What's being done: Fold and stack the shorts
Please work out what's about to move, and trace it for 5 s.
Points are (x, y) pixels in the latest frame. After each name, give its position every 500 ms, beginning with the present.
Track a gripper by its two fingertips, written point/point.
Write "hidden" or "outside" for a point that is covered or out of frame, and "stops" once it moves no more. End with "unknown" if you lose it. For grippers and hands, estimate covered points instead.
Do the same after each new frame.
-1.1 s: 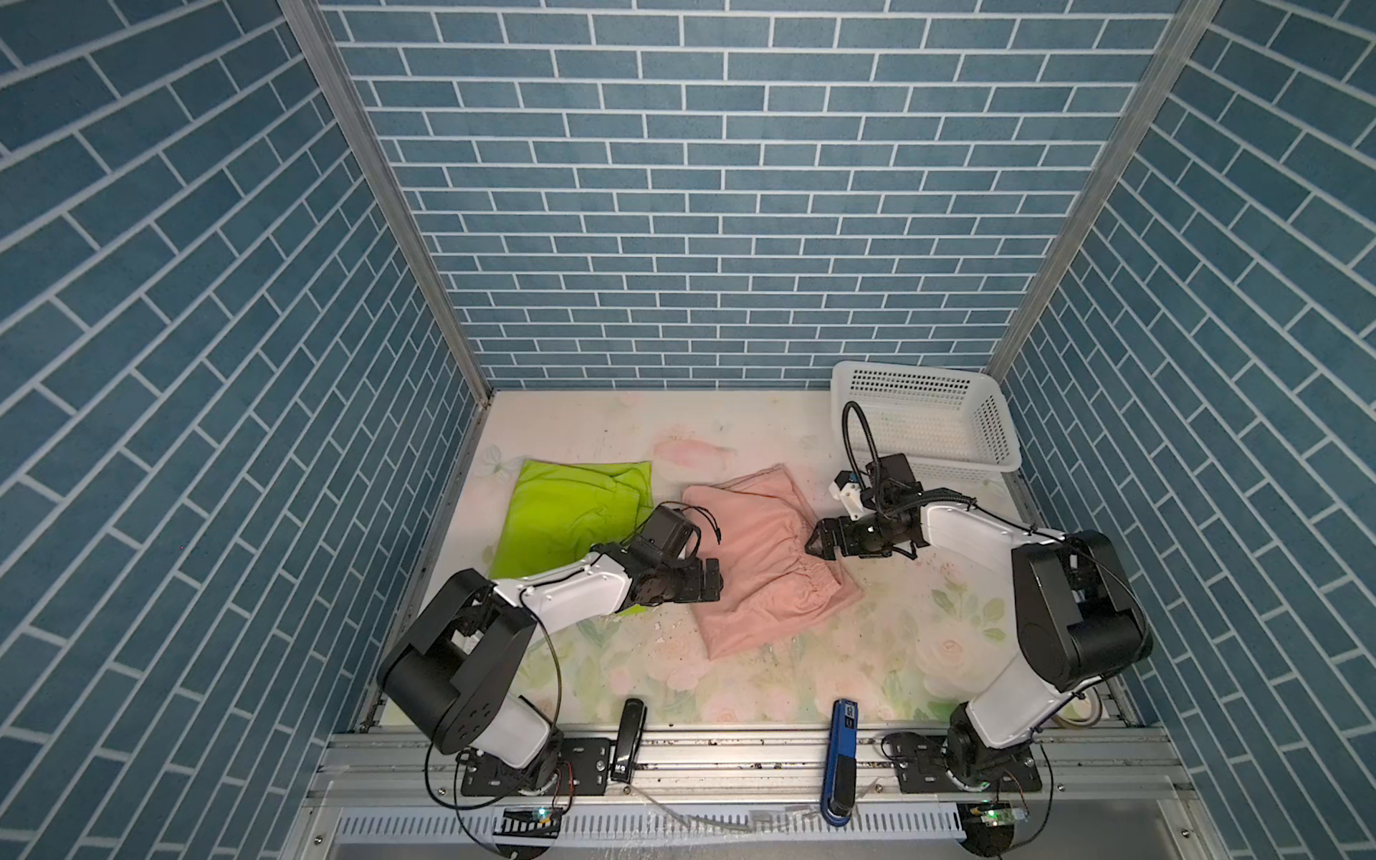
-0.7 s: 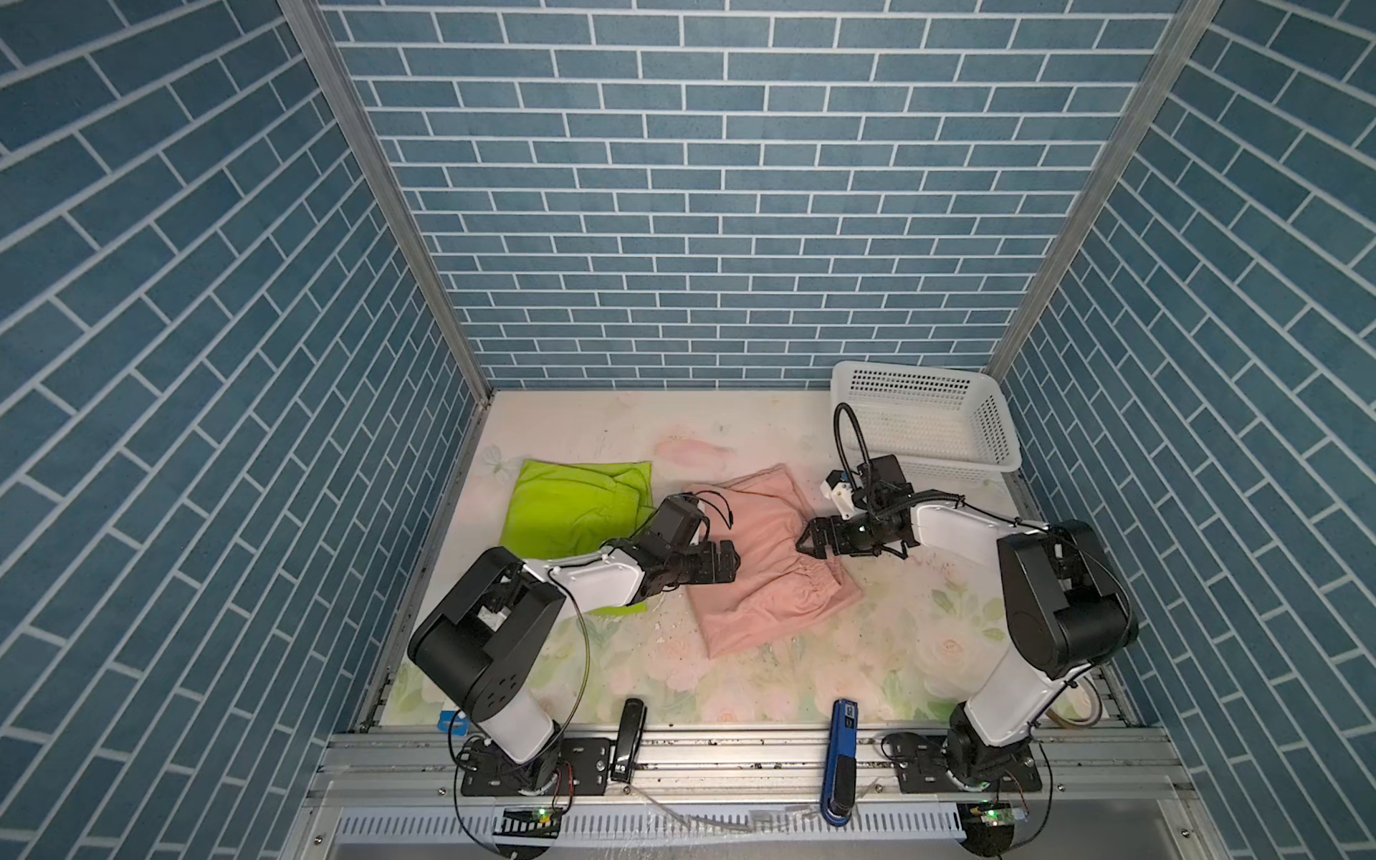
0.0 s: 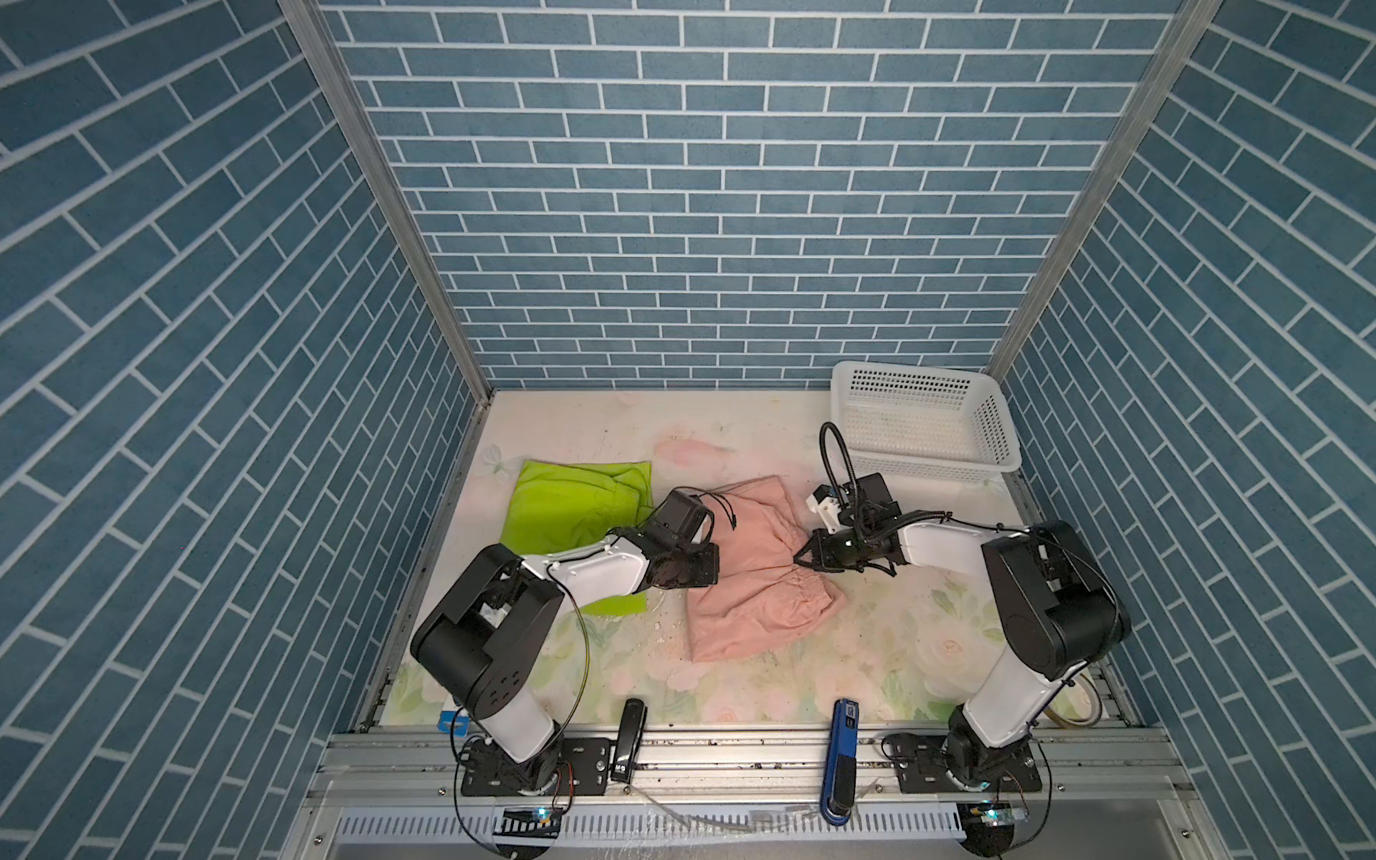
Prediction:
pink shorts: (755, 568) (707, 537) (617, 512) (598, 518) (578, 525) (566, 526) (562, 524) (559, 484) (533, 455) stops
lime green shorts: (574, 533) (574, 533) (574, 533) (574, 533) (574, 533) (574, 533) (574, 533) (568, 499) (546, 465) stops
robot's left gripper: (715, 570)/(717, 570) (676, 520)/(679, 520) (576, 496)/(579, 495) (533, 509)/(536, 509) (481, 510)/(535, 502) (575, 501)/(632, 502) (588, 585)/(641, 580) (575, 542)/(625, 545) (546, 491)/(594, 494) (493, 476)/(554, 467) (502, 515)/(557, 505)
robot's right gripper: (795, 561)/(797, 561) (756, 527)/(758, 527) (668, 488)/(670, 488) (624, 507)/(626, 508) (624, 518)/(653, 516) (707, 513)/(736, 506) (762, 532)/(795, 527) (765, 529)/(798, 524) (777, 507)/(813, 505) (898, 471)/(954, 482) (920, 528)/(974, 536)

